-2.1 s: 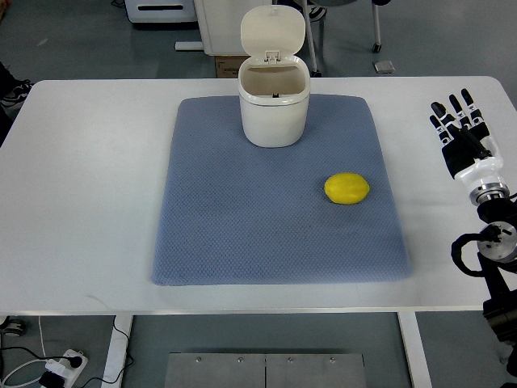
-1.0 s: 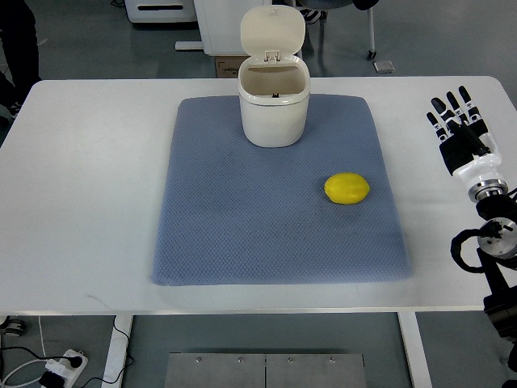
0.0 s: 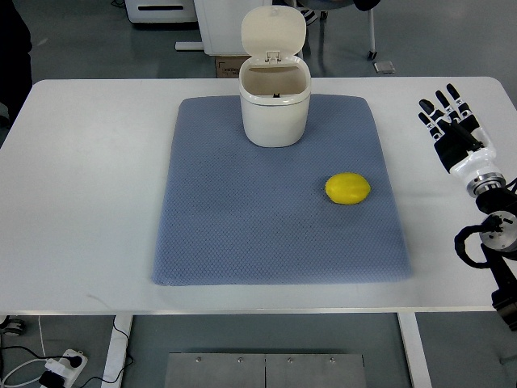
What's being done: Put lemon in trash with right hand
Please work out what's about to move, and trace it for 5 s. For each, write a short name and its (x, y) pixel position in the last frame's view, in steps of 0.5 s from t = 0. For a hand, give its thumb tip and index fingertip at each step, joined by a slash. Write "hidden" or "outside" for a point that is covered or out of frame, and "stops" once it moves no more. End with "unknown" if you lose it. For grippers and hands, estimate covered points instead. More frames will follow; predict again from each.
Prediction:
yellow lemon: (347, 188) (347, 188) (347, 188) (347, 188) (347, 188) (347, 188) (347, 188) (347, 187) (353, 168) (364, 126) (359, 79)
black and white robot hand: (422, 102)/(449, 86) (405, 101)/(433, 78) (382, 116)/(410, 80) (362, 156)/(381, 104) (356, 183)/(368, 127) (347, 197)/(357, 138) (340, 208)/(347, 149) (341, 204)/(343, 162) (349, 182)/(349, 149) (360, 137)/(361, 106) (353, 91)/(355, 58)

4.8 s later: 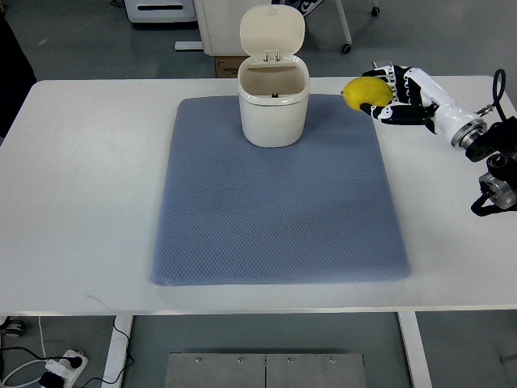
yellow lemon: (367, 95) (345, 52) (312, 50) (288, 54) (280, 64) hidden hidden hidden hidden hidden hidden
black and white robot hand: (361, 106)/(364, 74) (338, 65)/(340, 31) (305, 64)/(305, 29) (282, 68)/(281, 34) (274, 78)/(272, 45) (282, 85)/(281, 43) (296, 91)/(298, 34) (317, 92)/(324, 26) (365, 69)/(389, 25) (406, 51)/(443, 21) (420, 53)/(458, 30)

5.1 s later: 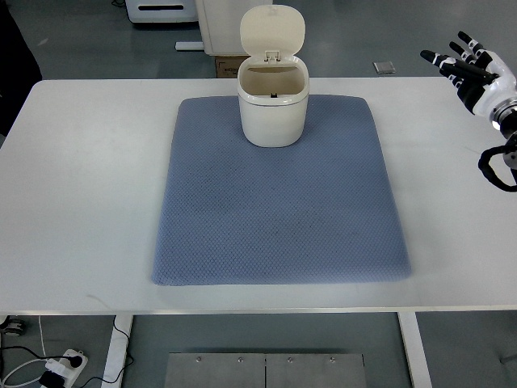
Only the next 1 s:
black and white robot hand: (422, 53)/(460, 33) (418, 61)/(453, 47) (418, 73)/(452, 63)

